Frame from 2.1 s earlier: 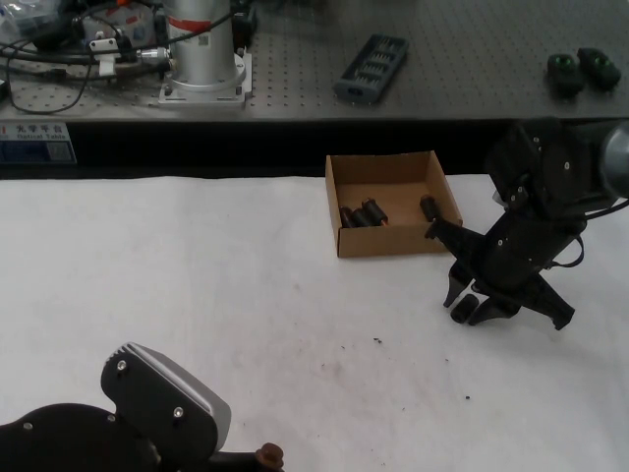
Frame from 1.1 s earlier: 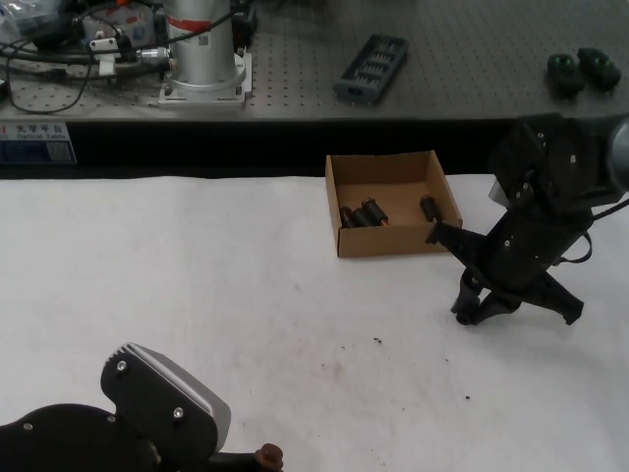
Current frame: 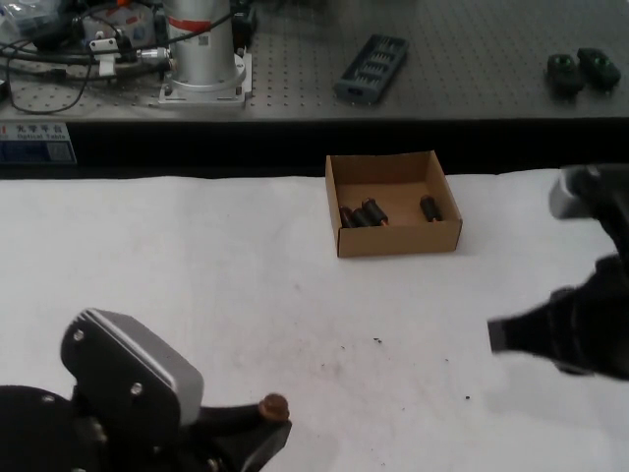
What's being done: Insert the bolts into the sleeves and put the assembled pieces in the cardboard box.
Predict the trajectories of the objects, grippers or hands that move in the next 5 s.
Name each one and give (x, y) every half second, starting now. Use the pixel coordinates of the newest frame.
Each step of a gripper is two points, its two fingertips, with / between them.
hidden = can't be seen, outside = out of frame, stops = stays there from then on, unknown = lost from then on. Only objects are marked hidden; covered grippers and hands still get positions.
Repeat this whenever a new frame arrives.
copper hex bolt: (272, 429) (297, 376) (353, 374) (407, 396) (439, 423) (457, 441) (463, 447) (469, 454) stops
black cylindrical sleeve: (575, 359) (495, 416) hidden hidden hidden hidden hidden hidden hidden hidden hidden
robot's left gripper: (259, 426)/(269, 433) (274, 352)/(284, 360) (347, 355)/(356, 368) (402, 380)/(410, 393) (433, 392)/(440, 406) (453, 427)/(461, 441) (456, 426)/(463, 441) (466, 445)/(473, 459) (468, 446)/(476, 461) (465, 440)/(472, 455) (464, 439)/(471, 454)
robot's right gripper: (540, 326)/(554, 326) (495, 416)/(503, 407) outside/(490, 465) outside outside outside outside outside outside outside outside

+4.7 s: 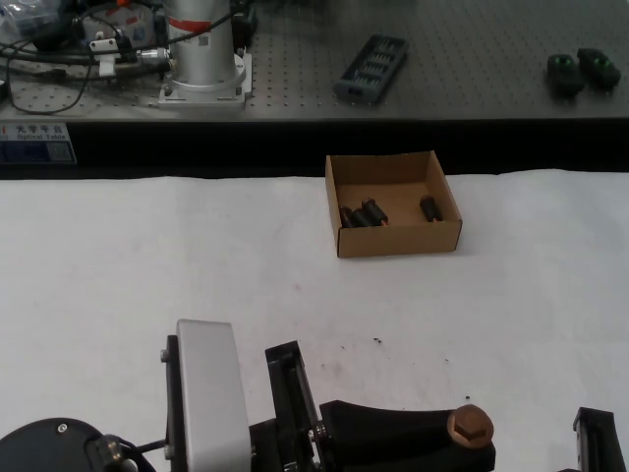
copper hex bolt: (469, 454) (472, 458) (474, 464) (474, 466) (467, 464) (464, 459) (464, 458) (471, 458) (479, 460) (478, 466) (476, 465)
robot's left gripper: (464, 439)/(472, 454) (464, 439)/(471, 454) (470, 454)/(477, 470) (468, 455)/(475, 470) (457, 449)/(465, 465) (457, 447)/(464, 461) (458, 445)/(465, 459) (465, 434)/(472, 448) (474, 455)/(481, 470) stops

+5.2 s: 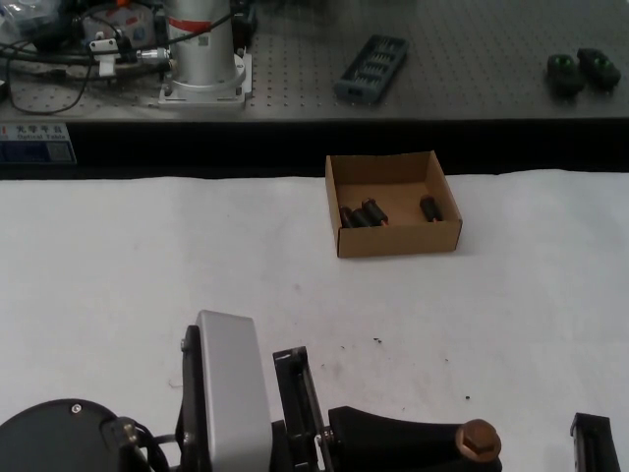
robot's left gripper: (470, 456)/(477, 470) (469, 457)/(476, 470) (461, 445)/(469, 460) (462, 448)/(469, 462) (461, 451)/(469, 466) (459, 456)/(467, 470) (459, 456)/(467, 470) (459, 456)/(467, 470) (459, 456)/(467, 470) (459, 456)/(467, 470) (440, 420)/outside

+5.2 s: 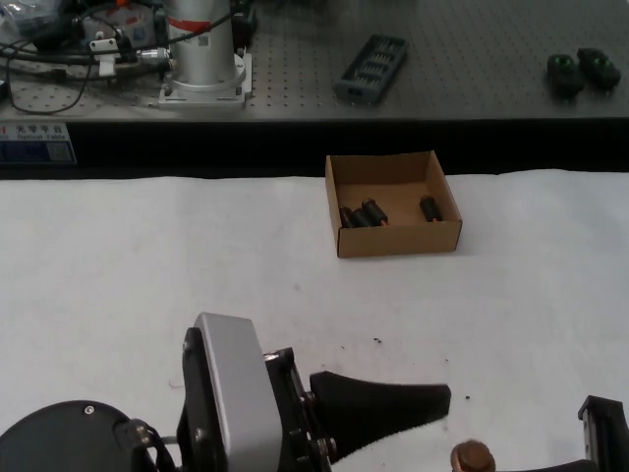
copper hex bolt: (472, 470) (469, 470) (468, 459) (487, 398) (536, 184) (497, 103) (491, 119) (458, 145) (426, 170) (414, 185) (409, 195)
black cylindrical sleeve: hidden hidden (468, 460) (487, 394) (536, 178) (496, 95) (490, 107) (458, 135) (425, 163) (413, 177) (408, 186)
robot's left gripper: (440, 421)/outside (462, 453)/outside (435, 416)/outside (354, 431)/(355, 432) (282, 428)/(283, 429) (261, 416)/(263, 416) (237, 409)/(238, 410) (234, 407)/(235, 408) stops
robot's right gripper: outside outside (464, 452)/(471, 437) (479, 407)/(488, 397) (551, 169)/(566, 164) (496, 84)/(510, 82) (500, 113)/(510, 113) (469, 127)/(477, 127) (425, 160)/(432, 161) (417, 172)/(424, 173) (412, 180)/(419, 181)

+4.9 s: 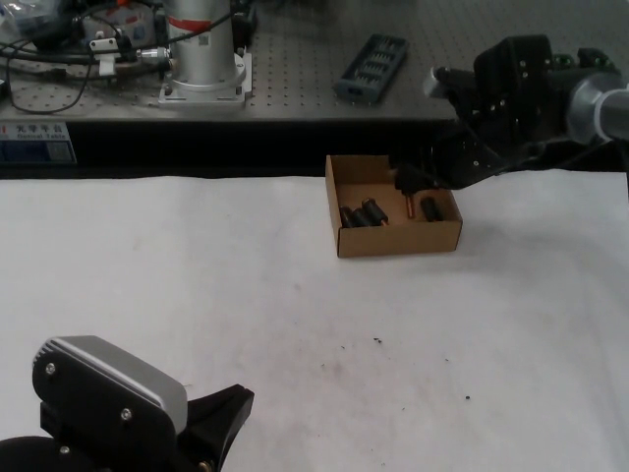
copper hex bolt: (408, 193) (416, 204) (416, 208) (415, 211) (413, 215) (412, 217) (409, 218) stops
black cylindrical sleeve: (407, 184) (415, 197) (415, 203) (414, 207) (412, 212) (411, 215) (408, 217) stops
robot's left gripper: (235, 404)/(237, 405) (235, 404)/(237, 405) (235, 404)/(237, 405) (235, 404)/(237, 405) (235, 404)/(237, 405) (235, 404)/(237, 405) (235, 404)/(237, 405) (235, 404)/(237, 405) (235, 405)/(236, 406) (235, 406)/(236, 406) (240, 392)/(241, 392)
robot's right gripper: (408, 178)/(415, 179) (417, 194)/(424, 195) (418, 198)/(425, 199) (423, 202)/(430, 202) (424, 209)/(432, 210) (396, 209)/(430, 209) (392, 205)/(423, 207) (398, 126)/(429, 136) (423, 131)/(449, 143) (481, 148)/(502, 154) (577, 198)/(592, 187)

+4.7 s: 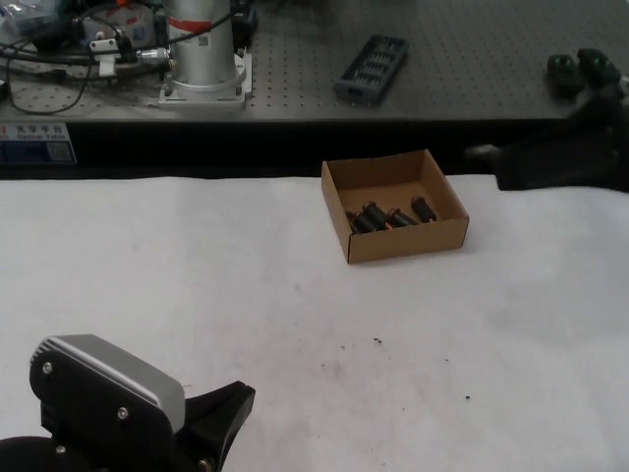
robot's left gripper: (237, 400)/(238, 401) (207, 350)/(208, 351) outside outside outside outside outside outside outside outside outside
robot's right gripper: (513, 140)/(534, 143) (607, 214)/(627, 199) outside outside outside outside outside outside outside outside outside

